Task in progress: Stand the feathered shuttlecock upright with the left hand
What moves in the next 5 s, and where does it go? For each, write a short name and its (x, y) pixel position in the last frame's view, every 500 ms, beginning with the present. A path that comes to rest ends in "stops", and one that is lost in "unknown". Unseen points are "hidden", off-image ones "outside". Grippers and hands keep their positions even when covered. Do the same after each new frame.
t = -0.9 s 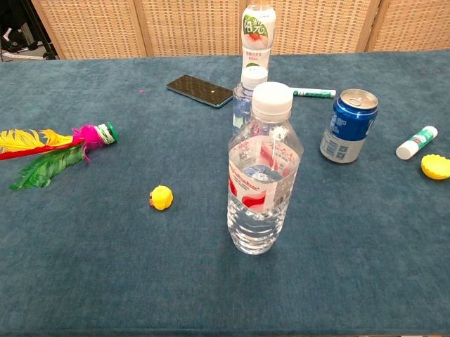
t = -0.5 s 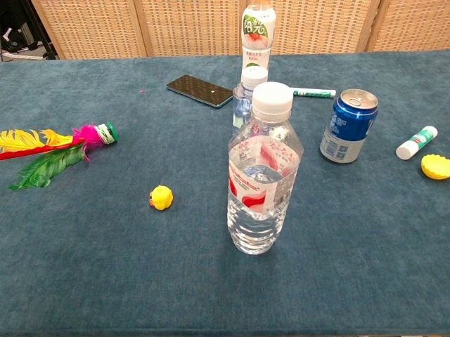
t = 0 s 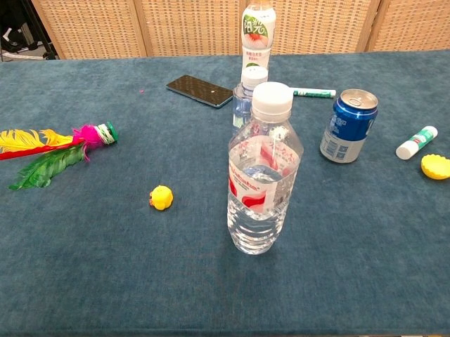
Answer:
colorful feathered shuttlecock: (55, 149) (55, 149) (55, 149) (55, 149) (55, 149) (55, 149) (55, 148) (51, 146) (47, 139) (39, 117) (17, 118)

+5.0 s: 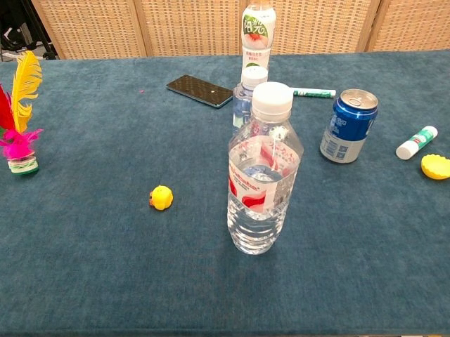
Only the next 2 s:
colorful feathered shuttlecock: (17, 118) (27, 103) (37, 98) (51, 99) (49, 98)

